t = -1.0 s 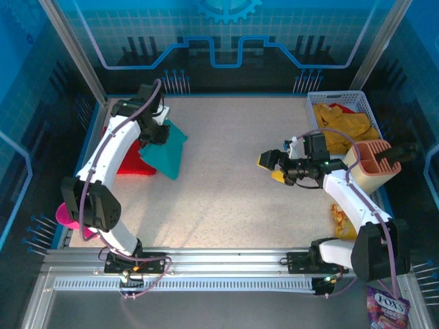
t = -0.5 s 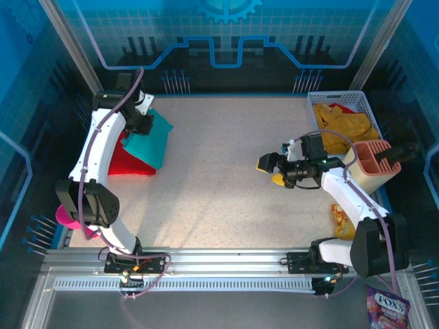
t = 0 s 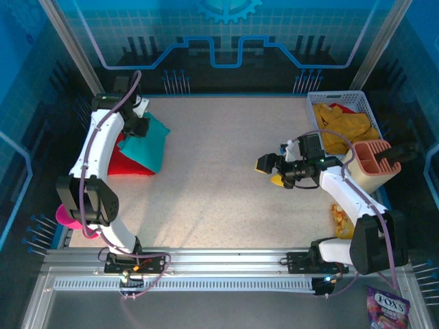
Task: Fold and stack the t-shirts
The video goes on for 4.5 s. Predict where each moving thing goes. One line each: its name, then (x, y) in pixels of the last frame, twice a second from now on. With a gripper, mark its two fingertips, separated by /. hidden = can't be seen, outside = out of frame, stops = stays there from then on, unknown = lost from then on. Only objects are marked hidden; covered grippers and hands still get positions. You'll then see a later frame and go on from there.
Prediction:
folded teal t-shirt: (143, 141) (141, 141) (138, 142) (136, 143) (134, 145) (131, 146) stops
robot's left gripper: (138, 132)/(140, 133) (131, 133)/(133, 133) (130, 132)/(132, 133) (126, 136)/(128, 136) (118, 138)/(120, 138) (113, 142)/(117, 142) (102, 140)/(127, 141) (131, 136)/(156, 132) (152, 148)/(176, 147) (152, 159)/(175, 162)
robot's right gripper: (256, 168)/(270, 180) (256, 169)/(270, 180) (256, 170)/(270, 181) (256, 172)/(271, 183) (256, 173)/(270, 184) (256, 174)/(270, 185) (256, 176)/(270, 186) (257, 174)/(271, 184) (281, 155)/(304, 158) (290, 163)/(315, 162)

